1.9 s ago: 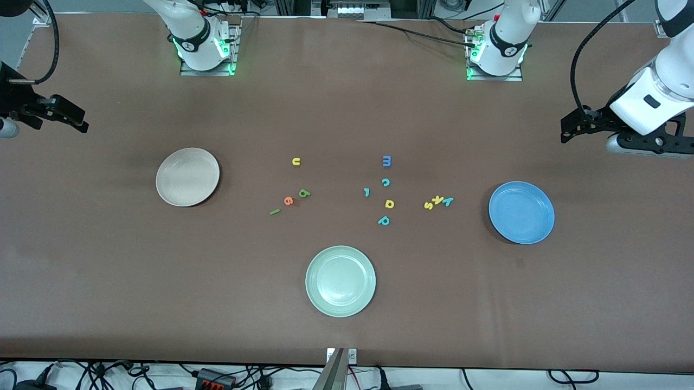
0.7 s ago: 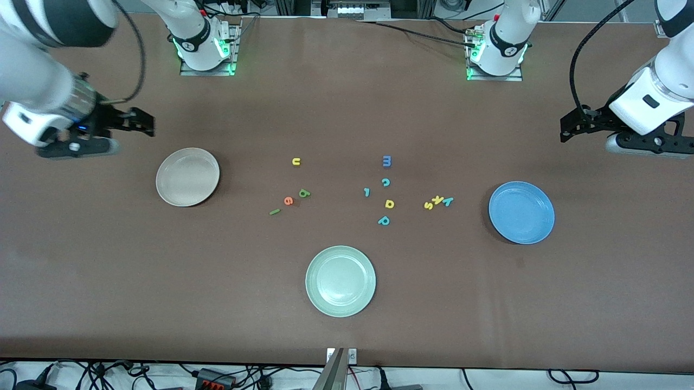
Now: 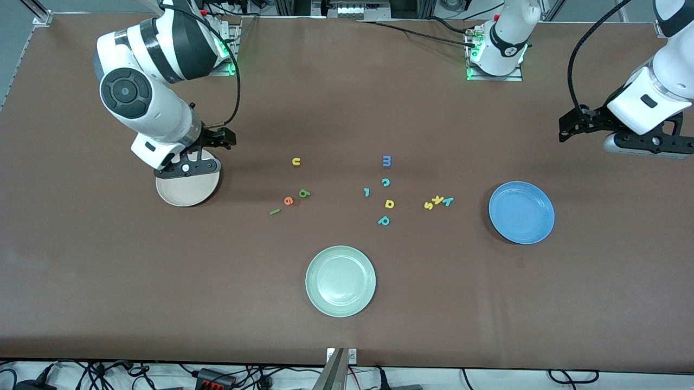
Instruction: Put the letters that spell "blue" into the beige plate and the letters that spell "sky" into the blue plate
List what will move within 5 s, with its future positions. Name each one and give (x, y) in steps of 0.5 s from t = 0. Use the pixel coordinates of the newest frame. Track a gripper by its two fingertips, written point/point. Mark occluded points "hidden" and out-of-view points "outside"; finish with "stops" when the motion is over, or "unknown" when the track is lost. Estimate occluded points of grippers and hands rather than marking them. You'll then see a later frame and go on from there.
robot's left gripper: (562, 138)/(604, 141) (562, 138)/(604, 141) (561, 138)/(604, 141) (539, 138)/(581, 143) (492, 155)/(527, 164) (440, 186)/(469, 196) (415, 197)/(442, 207) (417, 198)/(440, 206) (421, 202)/(428, 204) (439, 198)/(447, 201) (512, 198)/(521, 201)
robot's right gripper: (191, 151)/(226, 147) (196, 153)/(231, 149) (204, 156)/(238, 152) (220, 173)/(252, 171) (241, 186)/(271, 184) (242, 202)/(266, 184) (253, 215)/(262, 187) (268, 225)/(271, 198) (272, 225)/(271, 199) (278, 222)/(276, 202) (277, 221)/(277, 207)

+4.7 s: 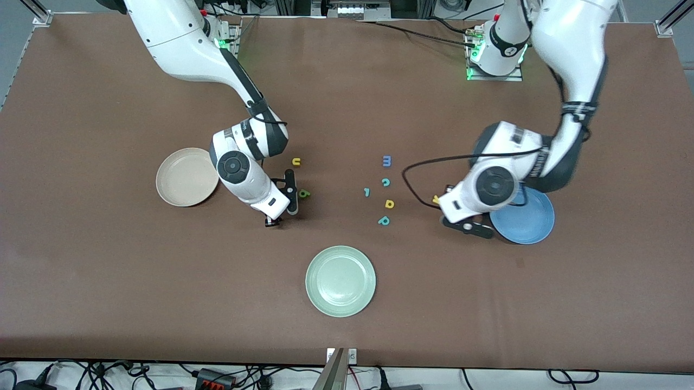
teal letter y: hidden (448, 202) (448, 202) (448, 202) hidden hidden hidden hidden hidden hidden (528, 213)
robot's left gripper: (463, 196)/(472, 198) (515, 197)/(523, 199) (501, 197)/(522, 203) (459, 186)/(484, 202) (446, 189)/(465, 205) (446, 194)/(457, 204) (445, 198)/(451, 204) (447, 199)/(452, 204) (480, 198)/(484, 201) (527, 199)/(533, 202) (496, 191)/(519, 205)
robot's right gripper: (278, 221)/(277, 205) (277, 221)/(276, 207) (274, 214)/(274, 211) (256, 208)/(256, 205) (199, 196)/(200, 193) (191, 179)/(193, 174) (184, 199)/(196, 175) (211, 208)/(233, 187) (254, 200)/(276, 191) (273, 202)/(290, 197) (278, 201)/(294, 197)

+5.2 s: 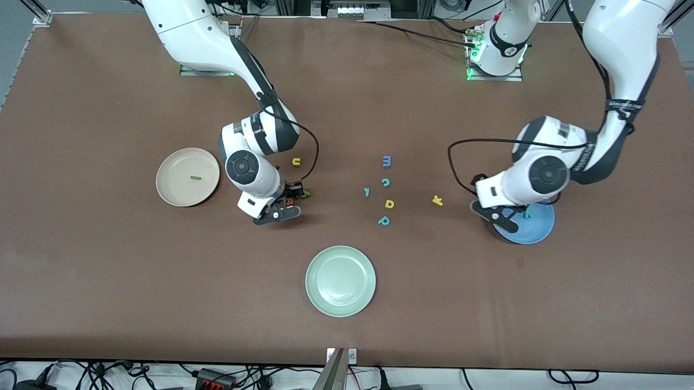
orange letter e: (288, 200) hidden hidden hidden hidden hidden hidden hidden hidden hidden (202, 169)
yellow letter k: (437, 200) hidden hidden hidden hidden hidden hidden hidden (501, 213) stops
robot's left gripper: (478, 187)/(505, 202) (427, 186)/(454, 196) (424, 193)/(450, 203) (430, 197)/(448, 204) (433, 199)/(443, 203) (461, 200)/(473, 204) (507, 201)/(518, 206) (497, 201)/(522, 213) (521, 204)/(559, 217) (555, 188)/(599, 197) (571, 168)/(615, 169)
robot's right gripper: (279, 201)/(294, 197) (280, 202)/(295, 198) (280, 204)/(294, 200) (282, 204)/(290, 202) (272, 207)/(280, 206) (221, 194)/(230, 194) (189, 168)/(197, 167) (184, 169)/(206, 167) (231, 176)/(259, 168) (273, 170)/(299, 160) (279, 166)/(303, 167)

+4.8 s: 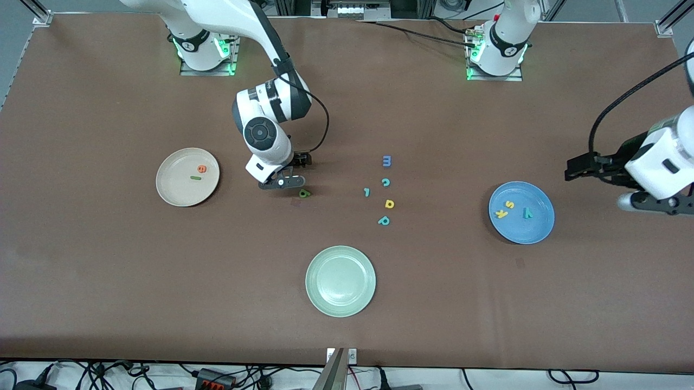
robot's left gripper: (569, 175)/(611, 178) (567, 168)/(610, 168) (569, 160)/(611, 160) stops
robot's right gripper: (276, 168)/(302, 165) (284, 164)/(304, 167) (289, 162)/(306, 164) (292, 164)/(302, 165) (293, 164)/(301, 165) (284, 170)/(292, 171) (215, 178)/(224, 178) (169, 170)/(177, 169) (162, 181)/(185, 177) (209, 205)/(236, 194) (263, 205)/(290, 197)

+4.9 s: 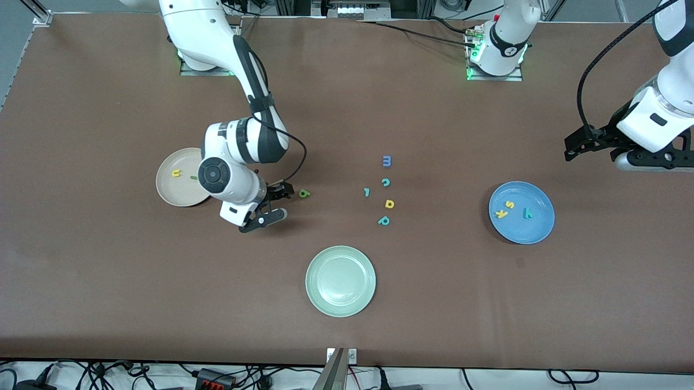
green letter b: (305, 194) hidden hidden hidden hidden hidden hidden hidden hidden (188, 172) (188, 172)
robot's right gripper: (260, 207)/(286, 196) (280, 207)/(305, 193) (292, 209)/(310, 190) (295, 207)/(309, 190) (299, 203)/(306, 196) (290, 205)/(297, 197) (225, 205)/(234, 200) (183, 181)/(193, 177) (168, 171)/(178, 168) (177, 172)/(187, 168) (166, 176)/(192, 167)

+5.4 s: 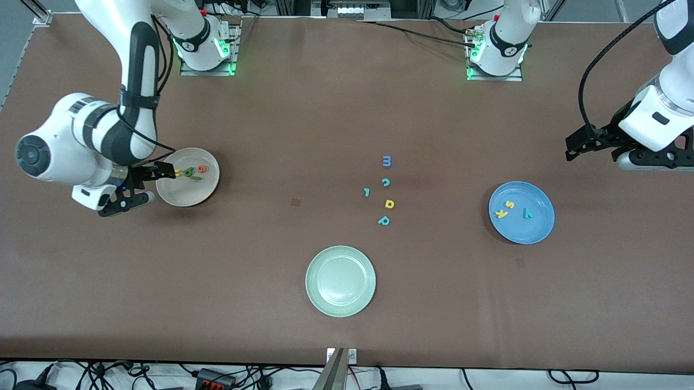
robot's right gripper: (144, 185)/(173, 175) (142, 188)/(173, 179) (137, 195)/(170, 188) (151, 197)/(185, 198) (107, 191)/(146, 193) (34, 162)/(75, 169) (18, 159)/(62, 163) (33, 156)/(75, 159) (37, 142)/(78, 145) (36, 140)/(78, 142) (39, 137)/(81, 139)

